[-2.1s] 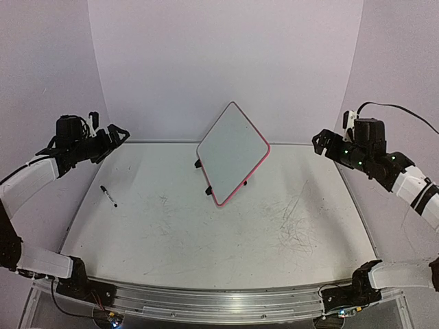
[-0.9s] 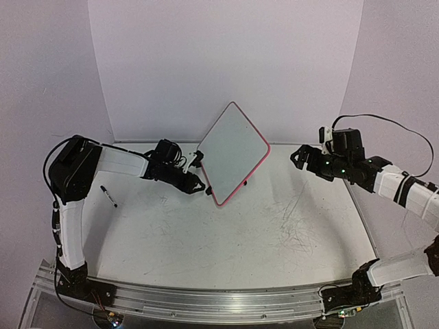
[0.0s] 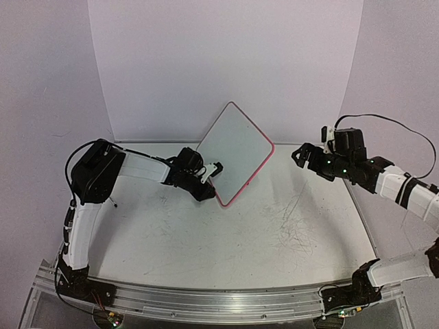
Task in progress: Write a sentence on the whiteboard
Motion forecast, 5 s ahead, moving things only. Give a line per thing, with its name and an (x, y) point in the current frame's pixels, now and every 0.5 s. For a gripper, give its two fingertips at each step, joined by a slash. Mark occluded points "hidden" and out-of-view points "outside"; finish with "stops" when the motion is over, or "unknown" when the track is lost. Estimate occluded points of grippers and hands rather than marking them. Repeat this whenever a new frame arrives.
pink-framed whiteboard: (235, 154) (243, 155) (248, 155) (248, 155) (248, 155) (249, 155) (248, 163) (245, 172) (244, 179) stops
left gripper: (213, 196)/(215, 193) (237, 205)/(240, 203) (244, 208)/(246, 205) (231, 198)/(234, 195) (217, 184)/(219, 182) (220, 188)/(222, 186) (228, 202)/(230, 200) (235, 217)/(237, 214) (241, 228)/(243, 226) (242, 231)/(245, 228) (213, 213)/(216, 208)
right gripper: (293, 157)/(292, 154) (307, 157)/(306, 154) (301, 162)/(301, 159) (288, 167)/(287, 165) (282, 167)/(281, 164) (283, 165)/(282, 162) (286, 166)/(286, 164) (290, 168)/(289, 166) (291, 170)/(291, 167) (288, 171)/(287, 168) (286, 172)/(285, 169)

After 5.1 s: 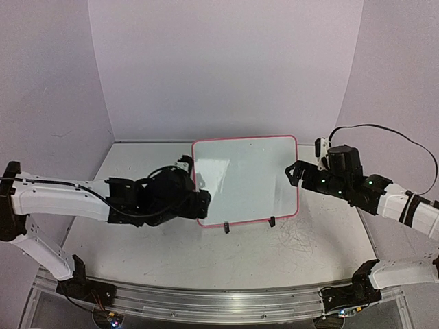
white marker: hidden (109, 197) (109, 196) (110, 197) (113, 190) (128, 164) (167, 143) (194, 144) (204, 146) (208, 153) (211, 163)
dark marker cap: hidden (104, 188) hidden hidden hidden hidden (163, 122) (191, 123) (200, 125) (202, 131) (202, 141)
left gripper: (205, 208)/(209, 203) (120, 181)/(132, 173) (99, 194)/(117, 188) (105, 194)/(112, 192) (110, 187)/(115, 185) (126, 159)/(129, 157) (166, 136)/(167, 134) (194, 137)/(195, 135) (205, 138)/(205, 136) (209, 135)/(206, 138) (212, 132)/(205, 142)
right gripper: (286, 172)/(285, 169) (293, 162)/(293, 159) (296, 161)/(296, 158) (298, 162)/(297, 159) (293, 162)/(293, 160) (275, 157)/(274, 155) (224, 148)/(225, 146) (201, 148)/(203, 147) (199, 150)/(203, 150) (202, 159)/(206, 158) (206, 169)/(209, 168)

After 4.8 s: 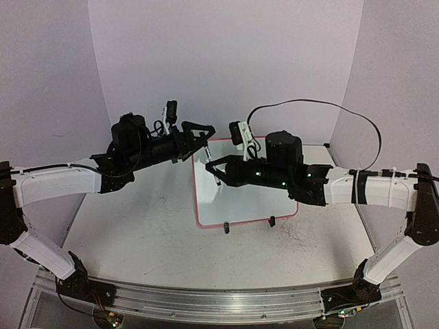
white marker: (211, 161) (210, 167) (208, 174) (216, 189) (226, 174) (228, 173) (227, 176) (223, 183) (211, 202) (207, 209) (208, 209)
dark marker cap: (204, 139) (199, 144) (195, 149) (139, 136) (146, 202) (146, 217) (147, 221) stops
left gripper: (214, 130)/(206, 141) (208, 136)/(203, 142) (201, 141)/(200, 143) (141, 130)/(141, 132) (145, 201)/(149, 200) (144, 218)/(150, 216) (142, 220)/(152, 218) (152, 194)/(160, 191) (183, 188)/(182, 190) (199, 193)/(195, 198) (202, 202)/(201, 205)
right gripper: (206, 167)/(209, 165) (205, 174)/(209, 173) (205, 183)/(209, 182) (214, 199)/(217, 197) (221, 182)/(225, 180) (224, 181)/(228, 179) (223, 184)/(226, 182) (219, 191)/(222, 188) (210, 209)/(213, 206) (207, 217)/(210, 213) (208, 216)/(211, 212)

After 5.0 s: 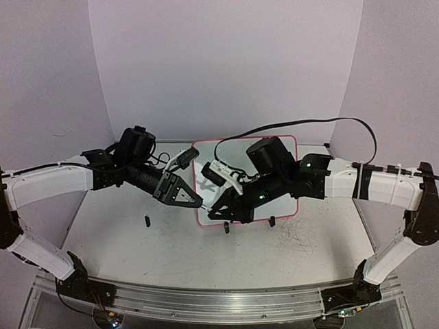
white marker: (208, 209) (211, 206) (224, 170) (224, 167) (224, 165) (227, 164) (243, 163) (260, 161) (268, 140) (271, 139) (276, 142)
left gripper: (202, 202)/(201, 205) (203, 199)/(202, 202) (218, 166)/(217, 169) (221, 163)/(220, 166) (221, 161)/(221, 165) (219, 161)/(218, 164) (209, 166)/(208, 167) (199, 171)/(197, 170) (198, 169)/(197, 167) (197, 172)/(197, 169) (206, 177)/(205, 174)
right gripper: (209, 216)/(211, 212) (214, 215)/(226, 197) (232, 175)/(234, 172) (225, 164)/(227, 167) (223, 162)/(226, 165) (226, 162)/(228, 164) (240, 162)/(242, 161) (255, 161)/(257, 159) (263, 140)/(265, 136) (266, 139)/(269, 136) (270, 142)/(273, 138)

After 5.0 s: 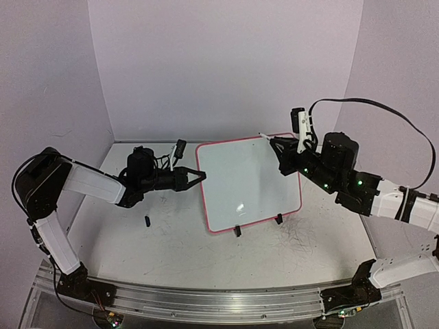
white marker: (276, 142) (274, 139) (278, 138) (278, 143) (274, 146) (256, 158) (249, 158) (238, 163) (230, 169) (229, 173) (225, 178)
left gripper: (206, 177)/(205, 174) (203, 179)/(202, 176) (201, 165)/(200, 162) (201, 168)/(200, 165) (201, 168)/(200, 165) (200, 164)/(199, 162) (200, 156)/(200, 154) (201, 157)/(200, 154) (202, 158)/(201, 155) (204, 160)/(203, 158) (204, 161)/(204, 158)
right gripper: (270, 142)/(273, 138) (268, 139)/(271, 136) (272, 138)/(275, 135) (273, 143)/(276, 139) (268, 146)/(272, 143) (249, 157)/(252, 154) (242, 157)/(245, 154) (231, 162)/(234, 159) (223, 169)/(226, 165) (222, 173)/(225, 169) (219, 177)/(222, 174)

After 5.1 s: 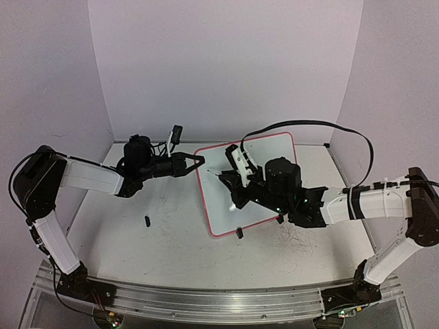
white marker: (225, 178) (224, 179) (223, 180) (223, 180) (224, 181) (224, 181) (223, 181) (222, 180) (221, 180) (218, 181) (217, 183)

